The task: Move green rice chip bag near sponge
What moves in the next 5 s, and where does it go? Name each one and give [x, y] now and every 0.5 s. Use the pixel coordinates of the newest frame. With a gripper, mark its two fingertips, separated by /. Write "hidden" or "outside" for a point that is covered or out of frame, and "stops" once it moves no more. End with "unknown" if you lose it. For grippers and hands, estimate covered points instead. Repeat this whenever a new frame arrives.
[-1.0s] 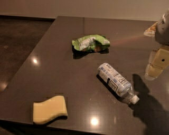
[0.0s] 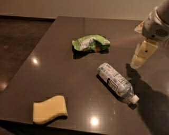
green rice chip bag: [91, 44] [91, 44] [91, 44] [91, 44] [91, 44] [91, 43] [87, 45] [81, 49] [74, 55] [65, 65] [56, 77]
robot gripper: [134, 67]/[135, 30] [121, 59]/[126, 27] [110, 53]/[118, 28] [102, 52]/[109, 32] [96, 52]/[102, 37] [94, 50]/[98, 40] [91, 48]/[92, 44] [86, 52]/[86, 47] [82, 57]/[80, 51] [75, 65]/[72, 59] [68, 76]/[63, 68]

